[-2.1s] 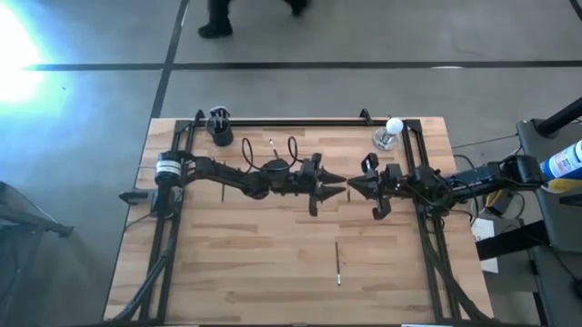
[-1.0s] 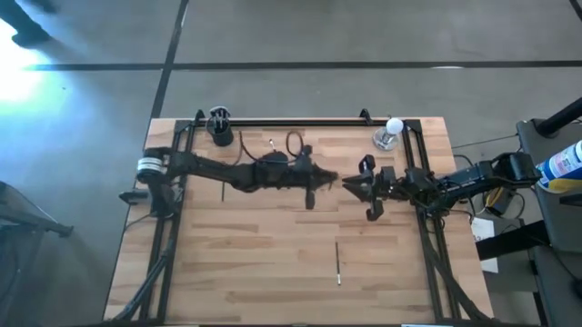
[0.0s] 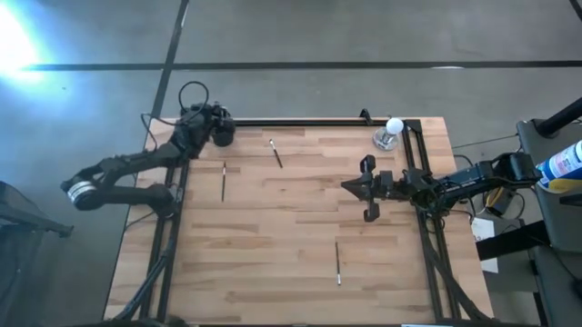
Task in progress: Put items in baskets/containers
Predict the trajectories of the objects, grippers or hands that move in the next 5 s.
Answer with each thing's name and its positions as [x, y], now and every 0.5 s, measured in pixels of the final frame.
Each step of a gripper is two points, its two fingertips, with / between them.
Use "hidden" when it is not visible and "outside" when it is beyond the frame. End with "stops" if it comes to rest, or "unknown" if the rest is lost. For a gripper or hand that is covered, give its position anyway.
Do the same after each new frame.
dark makeup brush: [217, 111] [221, 120] [220, 123] [220, 124] [220, 124] [220, 124] [220, 124] [220, 124] [220, 124] hidden hidden
thin black makeup brush: [224, 182] [224, 182] [224, 182] [224, 182] [224, 182] [224, 182] [224, 180] [224, 169] [238, 149] [231, 115] [219, 106]
robot's left gripper: [220, 106]/[220, 106] [218, 114]/[221, 114] [220, 119]/[226, 121] [230, 157]/[235, 158] [218, 164]/[224, 165] [221, 164]/[227, 164] [224, 165]/[226, 165] [225, 148]/[225, 148] [241, 127]/[241, 127] [234, 104]/[234, 104] [220, 94]/[220, 94]

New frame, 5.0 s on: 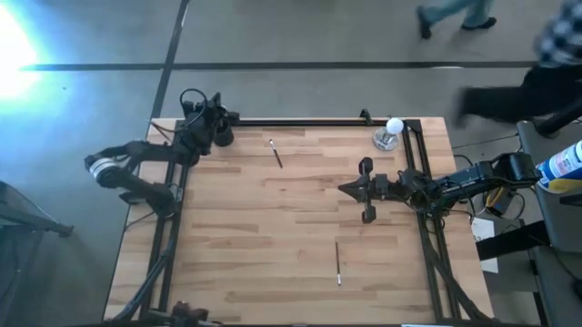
thin black makeup brush: [219, 106] [221, 117] hidden hidden [221, 124] stops
black and silver makeup brush: [337, 263] [337, 263] [337, 263] [337, 263] [337, 263] [339, 261] [341, 259] [336, 248] [322, 223] [305, 201] [303, 197]
robot's left gripper: [220, 94]/[220, 94] [223, 104]/[224, 104] [227, 111]/[230, 112] [258, 159]/[258, 160] [265, 185]/[265, 185] [268, 189]/[268, 189] [269, 190]/[269, 190] [268, 185]/[268, 185] [268, 174]/[270, 181] [285, 175]/[285, 184] [303, 185]/[302, 194]
robot's right gripper: [338, 187]/[338, 187] [338, 188]/[338, 187] [338, 188]/[338, 188] [330, 205]/[330, 205] [344, 248]/[342, 243] [344, 262]/[338, 257] [342, 263]/[339, 261] [344, 252]/[343, 252] [321, 230]/[321, 230] [305, 201]/[305, 201] [304, 198]/[304, 198]

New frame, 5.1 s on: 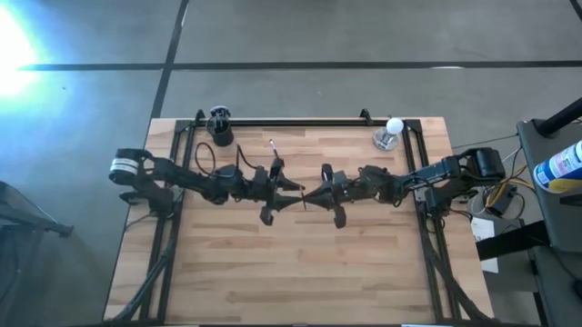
black and silver makeup brush: [303, 197] [303, 196] [270, 150] [230, 109] [218, 113] [219, 121] stops
black and silver makeup brush: [276, 153] [276, 153] [276, 153] [276, 153] [276, 153] [276, 153] [276, 153] [276, 153] [275, 153] [279, 166] [290, 182]
robot's left gripper: [305, 188]/[303, 197] [303, 187]/[303, 188] [279, 147]/[279, 147] [229, 100]/[229, 100] [218, 106]/[219, 106] [219, 112]/[223, 113] [250, 132]/[255, 134] [267, 141]/[272, 142] [269, 143]/[274, 144] [279, 152]/[279, 153] [300, 180]/[300, 180]
robot's right gripper: [304, 198]/[304, 198] [303, 197]/[303, 197] [305, 199]/[304, 195] [306, 198]/[305, 197] [306, 199]/[306, 198] [307, 199]/[307, 198] [307, 199]/[307, 197] [308, 200]/[308, 198] [308, 200]/[308, 199] [309, 200]/[308, 199] [321, 200]/[321, 199]

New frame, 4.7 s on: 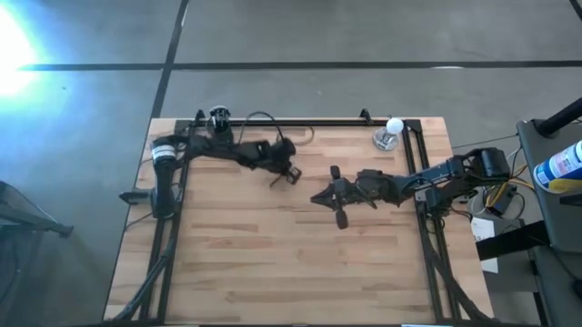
black and silver makeup brush: [282, 175] [296, 186] [293, 199] [292, 207] [295, 206] [302, 206] [304, 207] stops
robot's left gripper: [288, 165]/[289, 165] [304, 188]/[304, 188] [284, 195]/[287, 199] [279, 200]/[282, 205] [289, 191]/[291, 195] [292, 186]/[292, 186] [307, 191]/[307, 191] [278, 197]/[278, 197] [267, 194]/[267, 194] stops
robot's right gripper: [310, 200]/[310, 199] [332, 202]/[332, 201] [335, 200]/[335, 199] [327, 200]/[326, 195] [325, 204]/[324, 196] [331, 200]/[331, 198] [329, 198]/[328, 196] [310, 202]/[308, 194] [294, 193]/[298, 188] [300, 190]/[300, 190] [312, 187]/[312, 187]

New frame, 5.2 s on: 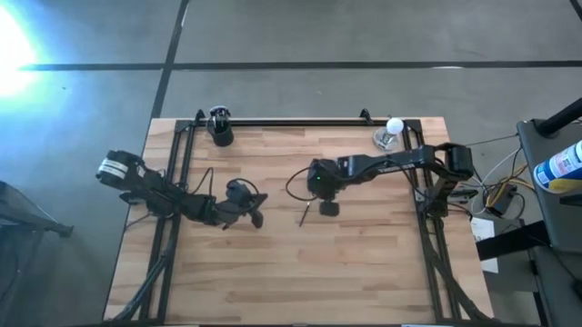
black and silver makeup brush: [307, 209] [307, 209] [306, 208] [299, 203] [291, 212] [286, 212] [281, 191] [261, 157] [223, 112] [219, 113] [221, 121]
robot's left gripper: [267, 195]/[267, 195] [269, 200]/[269, 200] [269, 201]/[269, 201] [275, 207]/[276, 208] [292, 203]/[293, 208] [293, 202]/[295, 207] [292, 197]/[293, 198] [266, 150]/[267, 151] [220, 102]/[221, 102] [220, 104]/[221, 105] [216, 113]/[221, 114]
robot's right gripper: [316, 193]/[316, 192] [315, 198]/[311, 191] [314, 199]/[312, 196] [312, 195]/[312, 195] [307, 194]/[307, 194] [299, 196]/[299, 196] [303, 197]/[302, 195] [327, 191]/[327, 191] [331, 186]/[331, 186] stops

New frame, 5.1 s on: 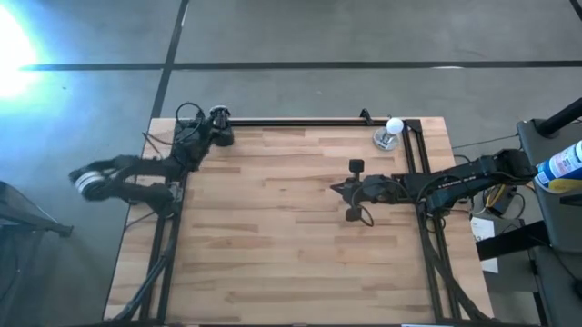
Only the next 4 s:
robot's left gripper: [216, 115]/[221, 116] [245, 153]/[245, 153] [246, 175]/[246, 175] [236, 175]/[236, 175] [230, 173]/[230, 173] stops
robot's right gripper: [330, 187]/[330, 187] [336, 195]/[336, 195] [362, 185]/[362, 185] [370, 180]/[370, 180] stops

